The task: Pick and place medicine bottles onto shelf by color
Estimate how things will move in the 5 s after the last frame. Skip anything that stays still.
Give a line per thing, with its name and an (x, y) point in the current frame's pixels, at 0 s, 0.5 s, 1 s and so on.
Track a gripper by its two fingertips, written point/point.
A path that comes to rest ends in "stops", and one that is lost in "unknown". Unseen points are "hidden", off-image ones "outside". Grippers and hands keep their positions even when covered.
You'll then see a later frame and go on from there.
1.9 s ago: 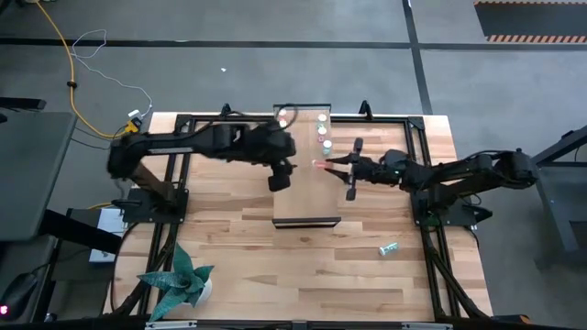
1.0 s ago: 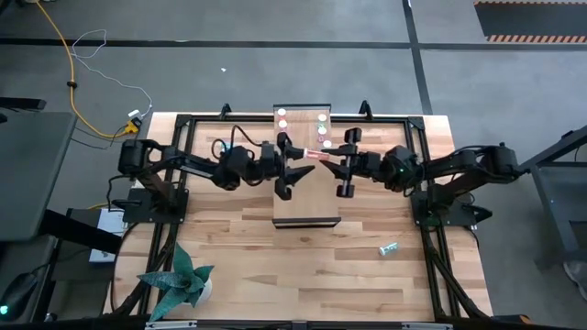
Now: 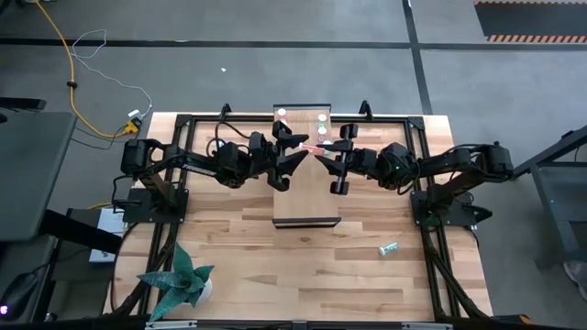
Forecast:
red medicine bottle: (312, 149) (313, 149) (310, 143) (310, 143) (310, 135) (302, 142) (279, 164) (285, 164) stops
robot's left gripper: (308, 137)/(307, 151) (309, 140)/(309, 148) (308, 137)/(308, 146) (308, 138)/(308, 145) (307, 127)/(308, 134) (308, 137)/(310, 143) (283, 160)/(285, 167) (288, 159)/(289, 165) (288, 155)/(290, 161) (289, 157)/(290, 164) (288, 152)/(291, 165)
robot's right gripper: (316, 155)/(317, 147) (317, 152)/(318, 145) (314, 146)/(316, 139) (313, 147)/(315, 138) (311, 142)/(315, 130) (333, 151)/(337, 139) (347, 152)/(350, 141) (342, 155)/(346, 143) stops

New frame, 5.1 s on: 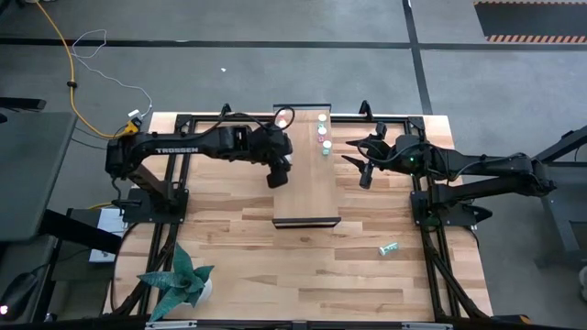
green medicine bottle: (389, 248) (389, 248) (389, 248) (389, 248) hidden hidden hidden hidden hidden hidden (363, 208)
robot's left gripper: (288, 150)/(291, 164) (283, 142)/(287, 157) (277, 163)/(278, 179) (271, 163)/(272, 178) stops
robot's right gripper: (342, 155)/(346, 143) (342, 155)/(346, 143) (348, 179)/(350, 168) (384, 229)/(385, 218) (397, 251)/(396, 240) (395, 251)/(393, 240) (393, 253)/(391, 242) (394, 251)/(392, 244) (394, 251)/(393, 245) (392, 248)/(392, 243) (363, 211)/(365, 205)

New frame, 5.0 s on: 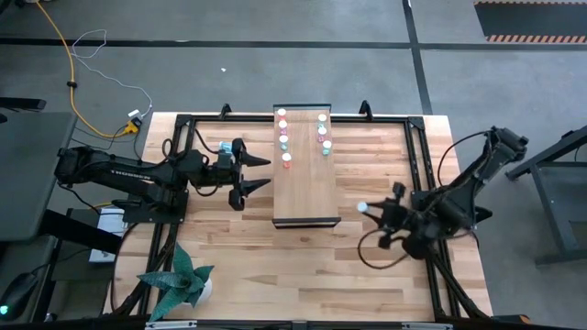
green medicine bottle: (363, 208) (347, 188) (338, 182) (333, 174) (339, 169) (345, 163) (340, 162) (328, 164) stops
robot's right gripper: (363, 211)/(365, 205) (342, 198)/(343, 193) (335, 187)/(336, 181) (332, 176)/(332, 170) (342, 169)/(342, 164) (343, 166)/(344, 161) (335, 169)/(336, 163) (321, 169)/(322, 164) (322, 169)/(322, 164) (321, 170)/(323, 163) (330, 173)/(332, 161)

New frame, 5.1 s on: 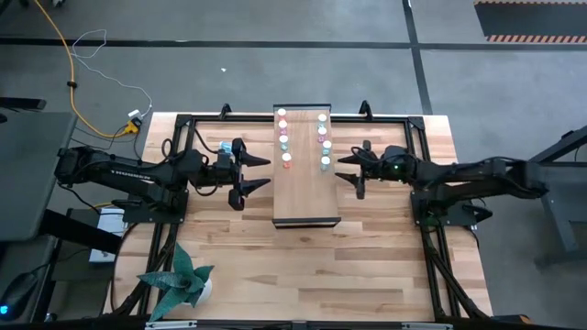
robot's left gripper: (271, 163)/(271, 179) (270, 160)/(272, 175) (235, 144)/(245, 153) (228, 153)/(236, 163) (229, 150)/(234, 161) (226, 148)/(231, 160) (218, 151)/(224, 162) (215, 153)/(222, 163) (217, 156)/(222, 164) (217, 161)/(221, 166) (219, 163)/(222, 167)
robot's right gripper: (335, 173)/(337, 162) (346, 172)/(348, 160) stops

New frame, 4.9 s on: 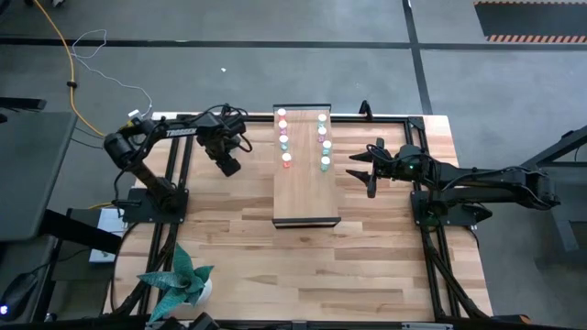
blue medicine bottle: hidden hidden hidden (263, 196) (303, 199) (309, 192) (311, 189) (311, 189) (311, 189) (312, 188) (322, 185)
robot's left gripper: (219, 162)/(222, 166) (218, 170)/(221, 174) (226, 188)/(228, 193) (259, 203)/(260, 209) (301, 199)/(301, 205) (308, 189)/(308, 196) (308, 190)/(308, 197) (309, 190)/(309, 196) (309, 190)/(309, 196) (310, 188)/(310, 198) (293, 174)/(294, 188)
robot's right gripper: (346, 170)/(349, 158) (346, 169)/(349, 157) (345, 172)/(346, 159) (346, 177)/(345, 164) (335, 195)/(332, 181) (318, 196)/(317, 182) (315, 193)/(315, 179) (315, 191)/(315, 184) (315, 191)/(315, 185) (315, 192)/(315, 186) (325, 188)/(325, 182)

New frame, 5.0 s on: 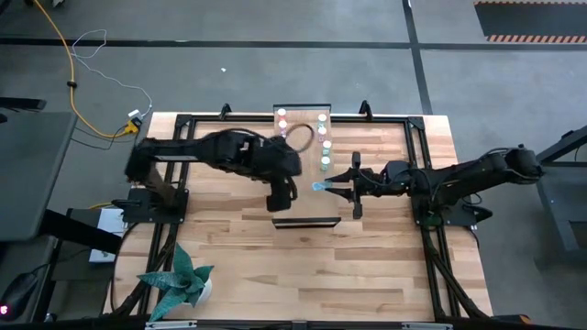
blue medicine bottle: (322, 185) (320, 184) (302, 161) (293, 155) (287, 152) (284, 148) (283, 147) (285, 146) (282, 154) (284, 174) (282, 182)
robot's left gripper: (293, 174)/(294, 188) (293, 175)/(294, 188) (296, 165)/(295, 177) (287, 155)/(285, 167) (285, 144)/(284, 155) (282, 140)/(281, 147) (282, 140)/(280, 147) (282, 141)/(282, 146) (276, 138)/(277, 144) (285, 170)/(287, 176) (292, 184)/(292, 190)
robot's right gripper: (325, 188)/(325, 182) (324, 188)/(324, 181) (311, 165)/(312, 158) (293, 159)/(295, 151) (288, 162)/(289, 155) (289, 150)/(291, 143) (288, 149)/(289, 141) (287, 148)/(290, 134) (301, 151)/(305, 133) (338, 150)/(342, 133) (334, 154)/(337, 137)

